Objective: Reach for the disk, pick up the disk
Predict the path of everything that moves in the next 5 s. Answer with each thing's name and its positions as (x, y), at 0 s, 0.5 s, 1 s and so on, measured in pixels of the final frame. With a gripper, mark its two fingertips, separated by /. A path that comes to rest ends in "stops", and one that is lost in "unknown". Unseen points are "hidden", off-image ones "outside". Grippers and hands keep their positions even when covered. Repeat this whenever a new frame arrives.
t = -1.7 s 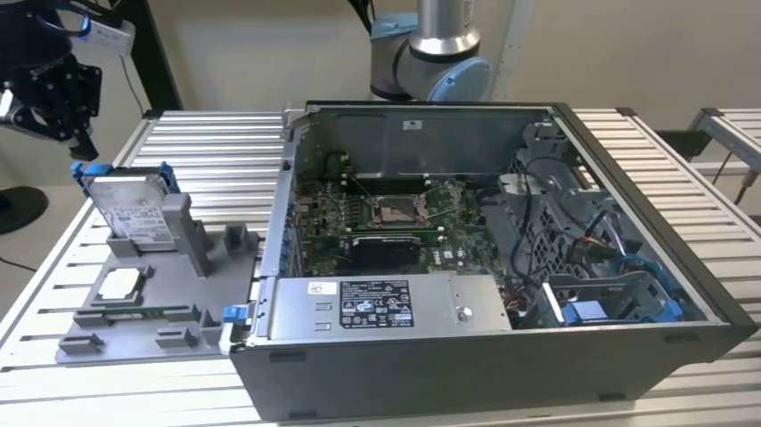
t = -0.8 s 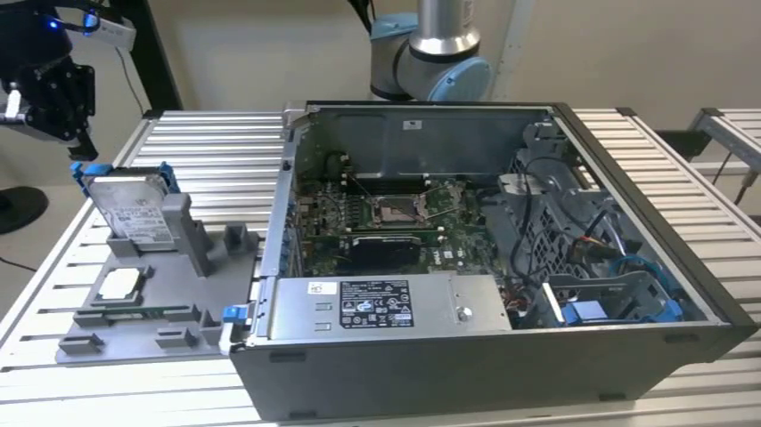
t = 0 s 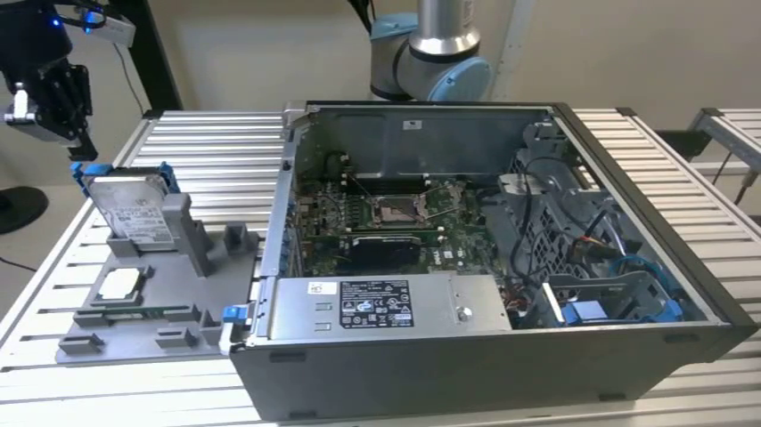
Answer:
black two-finger gripper: (83, 160)/(87, 155) (83, 160)/(87, 155) (81, 164)/(89, 154) (78, 167)/(92, 150) (75, 170)/(94, 146) (78, 174)/(97, 150) (80, 178)/(99, 152) (81, 180)/(101, 154) (84, 184)/(104, 158) (88, 189)/(107, 163) (93, 194)/(111, 168)

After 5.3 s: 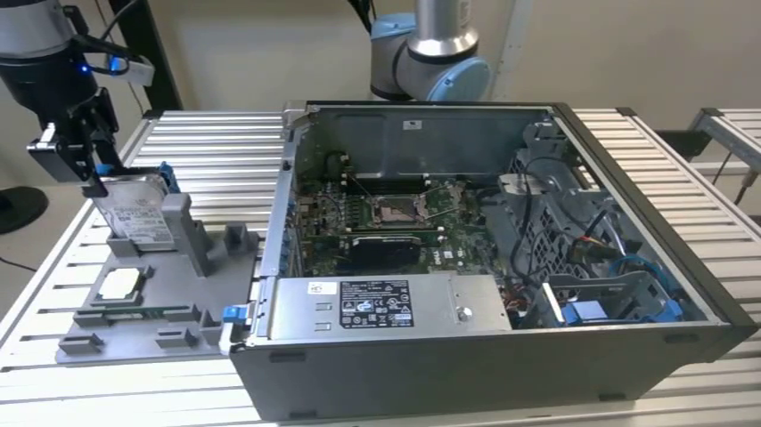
black two-finger gripper: (95, 197)/(113, 171) (99, 202)/(116, 176) (102, 207)/(120, 181) (105, 212)/(122, 186) (108, 217)/(126, 191) (110, 220)/(128, 194) (112, 222)/(128, 196) (112, 222)/(128, 196) (110, 216)/(127, 191) stops

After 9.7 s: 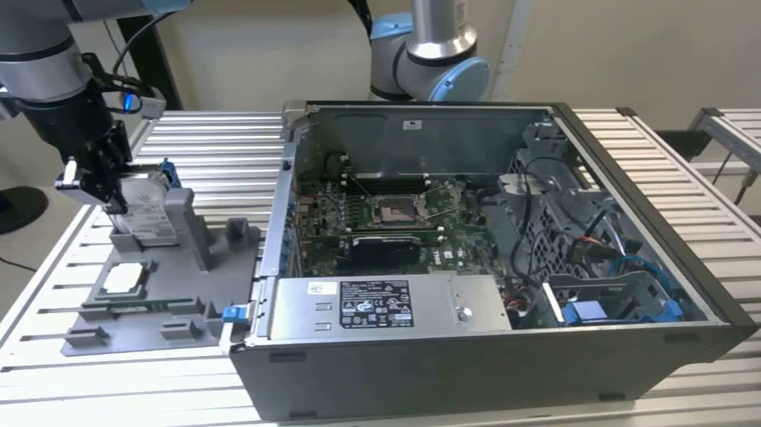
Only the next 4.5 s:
hard disk in blue caddy: (136, 203) (136, 203) (136, 202) (136, 202) (133, 198) (131, 195) (130, 192) (128, 189) (127, 185) (125, 181)
black two-finger gripper: (117, 213)/(124, 199) (117, 213)/(124, 199) (117, 213)/(124, 199) (117, 212)/(124, 198) (113, 209)/(120, 195) (111, 205)/(118, 191) (110, 202)/(117, 188) (107, 198)/(114, 184) (105, 194)/(112, 180) (102, 191)/(110, 176)

